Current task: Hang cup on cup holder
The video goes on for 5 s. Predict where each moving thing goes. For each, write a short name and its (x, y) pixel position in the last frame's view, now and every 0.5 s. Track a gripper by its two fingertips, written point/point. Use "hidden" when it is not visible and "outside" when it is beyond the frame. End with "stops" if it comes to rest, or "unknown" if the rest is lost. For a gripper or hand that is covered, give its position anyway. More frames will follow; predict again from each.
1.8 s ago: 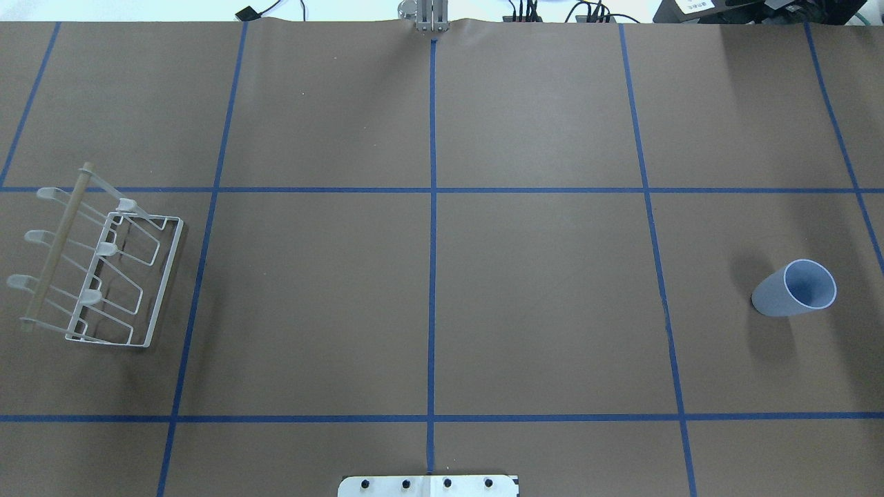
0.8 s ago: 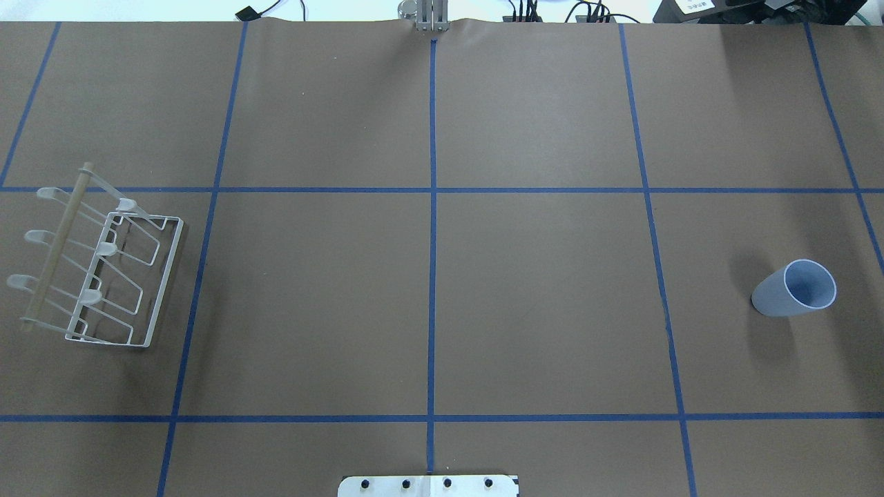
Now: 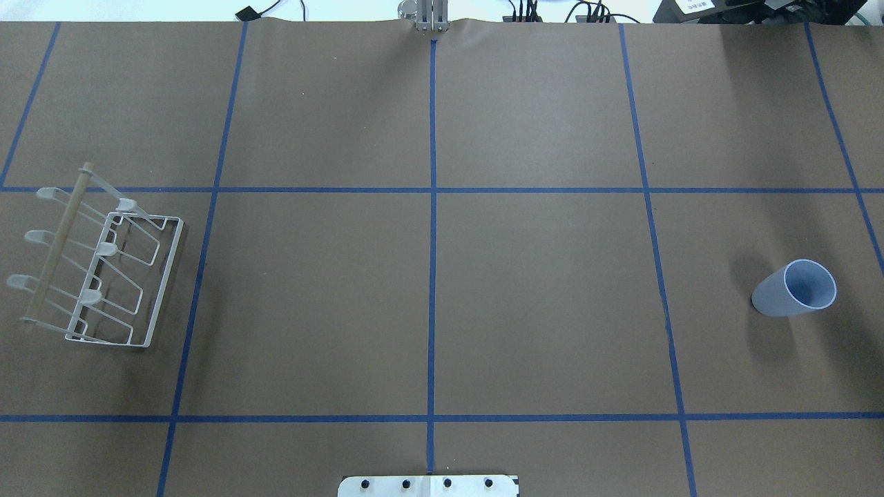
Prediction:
light blue cup: (794, 289) (794, 289) (794, 289) (794, 289) (794, 289) (794, 289) (792, 291) (783, 280) (697, 195) (602, 151) (514, 129)
robot's left gripper: outside outside outside outside outside outside outside outside outside outside (35, 84)/(72, 63)
robot's right gripper: outside outside (861, 236)/outside (840, 269)/outside (824, 284)/(867, 269) (817, 295)/(858, 280) (811, 292)/(825, 286) (804, 276)/(806, 275) (722, 194)/(724, 194) (630, 138)/(632, 139) (537, 145)/(538, 146)

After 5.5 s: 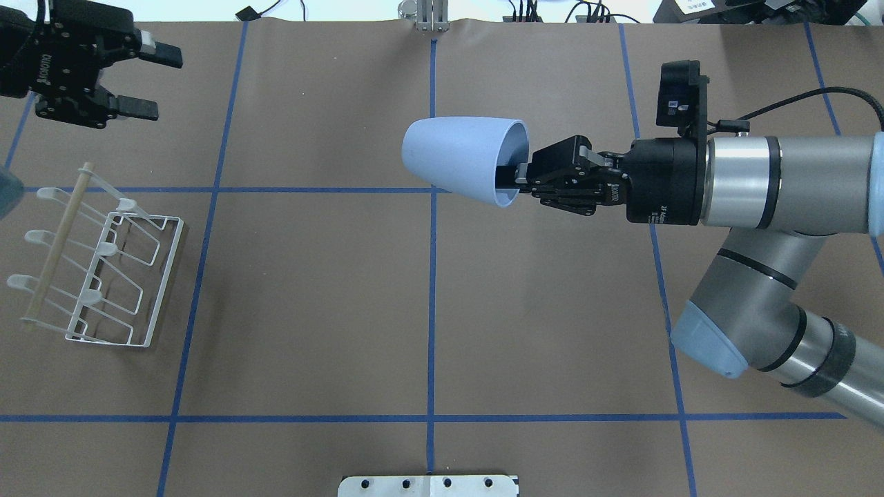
light blue cup: (467, 159) (458, 171) (450, 188) (441, 221) (441, 230) (442, 229) (444, 228) (450, 228) (452, 234) (418, 208) (356, 150)
robot's left gripper: (158, 108)/(180, 62) (259, 122)/(269, 54) (336, 154)/(335, 71) (388, 208)/(392, 122) (394, 216)/(398, 131) (402, 231)/(408, 146) (403, 243)/(410, 157) (402, 245)/(408, 164) (409, 243)/(415, 182) (389, 223)/(396, 162) (335, 148)/(336, 86)
robot's right gripper: (493, 178)/(494, 179) (484, 192)/(485, 194) (478, 208)/(479, 209) (471, 241)/(471, 242) (472, 247)/(472, 248) (472, 245)/(472, 246) (473, 245)/(473, 246) (475, 244)/(475, 246) (488, 231)/(487, 251) (545, 221)/(539, 247) (616, 172)/(611, 200)

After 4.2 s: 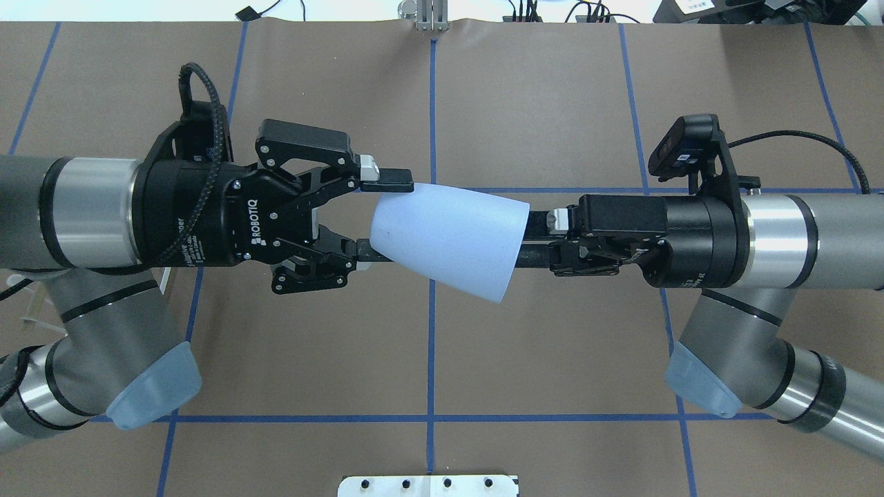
light blue cup: (450, 239) (389, 180) (327, 122) (248, 92) (154, 85) (99, 99) (103, 142) (105, 166) (111, 183) (118, 196) (124, 209)
robot's left gripper: (404, 246)/(412, 186) (372, 192)/(376, 129) (298, 127)/(300, 73) (202, 74)/(219, 35) (93, 61)/(124, 42) (48, 69)/(91, 63) (60, 111)/(107, 112) (64, 138)/(110, 141) (72, 153)/(117, 157) (80, 165)/(124, 169) (89, 180)/(132, 184)
robot's right gripper: (512, 227)/(507, 254) (579, 211)/(573, 237) (662, 126)/(662, 152) (784, 52)/(804, 69) (876, 70)/outside outside outside outside stops

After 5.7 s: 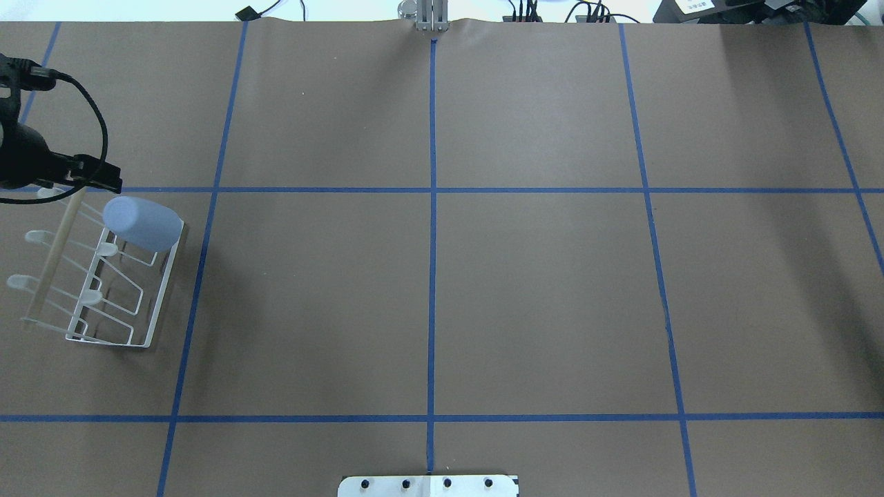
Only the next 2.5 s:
robot's left gripper: (57, 181)/(119, 187) outside/(10, 180) outside outside outside outside

